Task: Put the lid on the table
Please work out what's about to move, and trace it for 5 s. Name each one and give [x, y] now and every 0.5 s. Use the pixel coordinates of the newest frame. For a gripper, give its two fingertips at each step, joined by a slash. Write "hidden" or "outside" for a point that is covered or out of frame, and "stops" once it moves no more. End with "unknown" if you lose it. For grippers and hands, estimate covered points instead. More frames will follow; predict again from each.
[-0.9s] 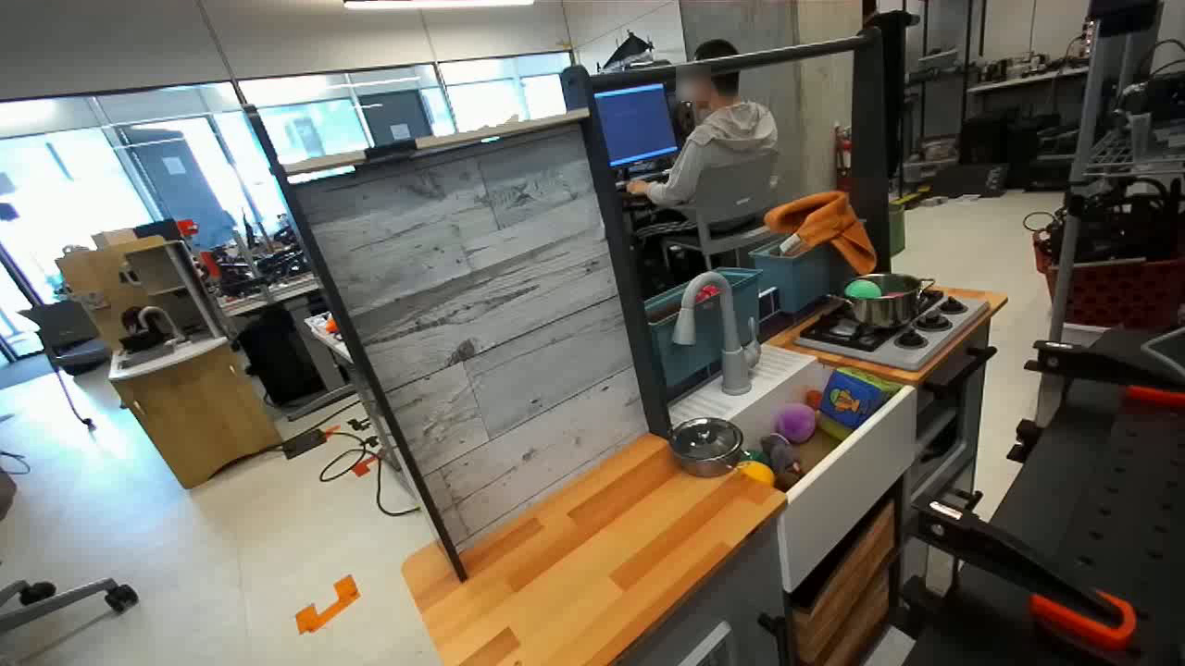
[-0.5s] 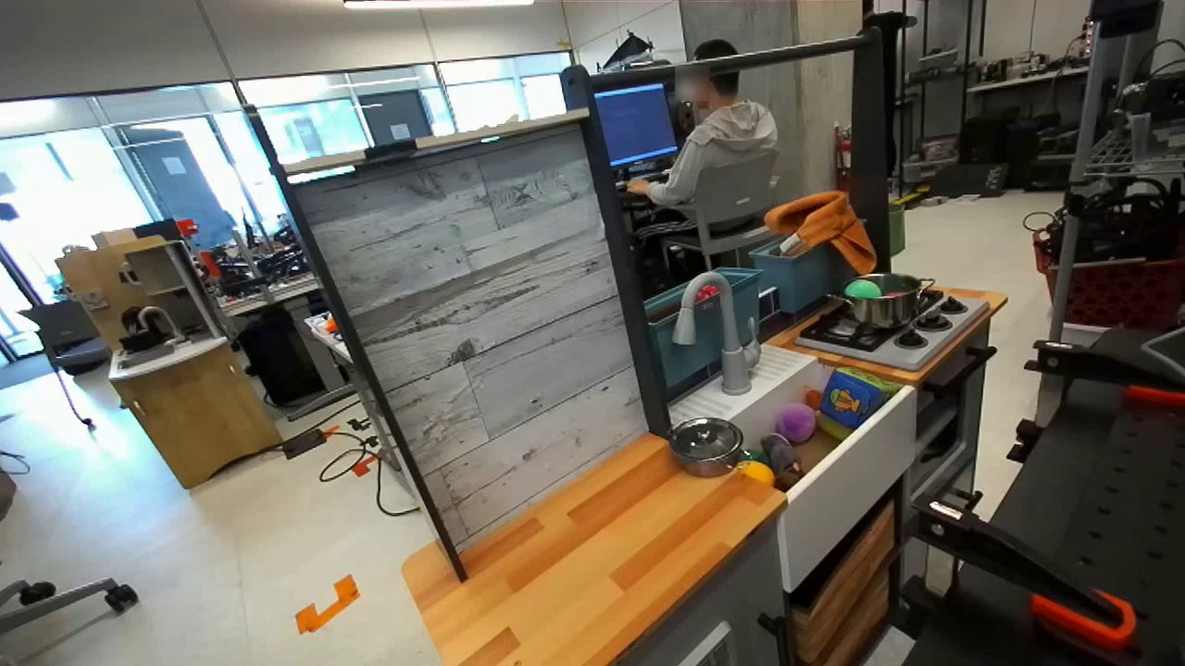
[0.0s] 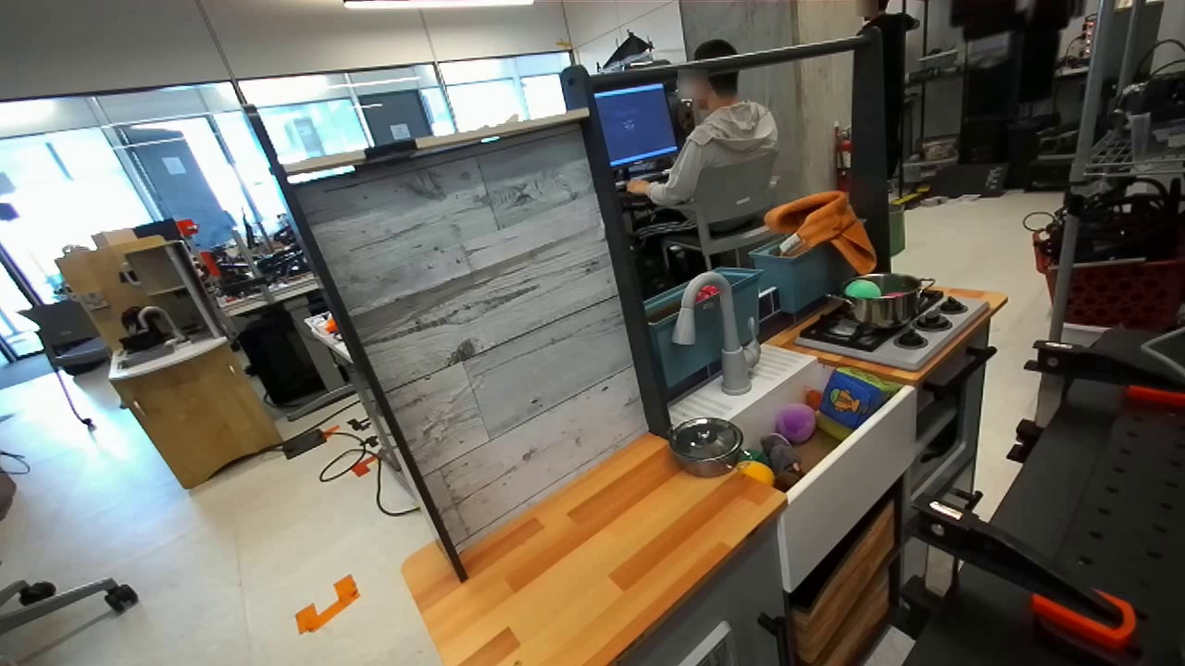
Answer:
round steel pot lid: [705, 438] [705, 438] [705, 438] [705, 438] [705, 439] [702, 440] [700, 442] [696, 444] [695, 445] [688, 453] [668, 482]
gripper: [1026, 102]/[988, 116] [867, 176]/[813, 198] [772, 251]/[718, 270] [738, 339]/[689, 359] [735, 398]/[687, 420] [720, 412]/[680, 429] [699, 429]/[687, 434] [691, 434]/[690, 435] [691, 438]/[690, 438] [704, 436]/[682, 445] [714, 441]/[663, 462]

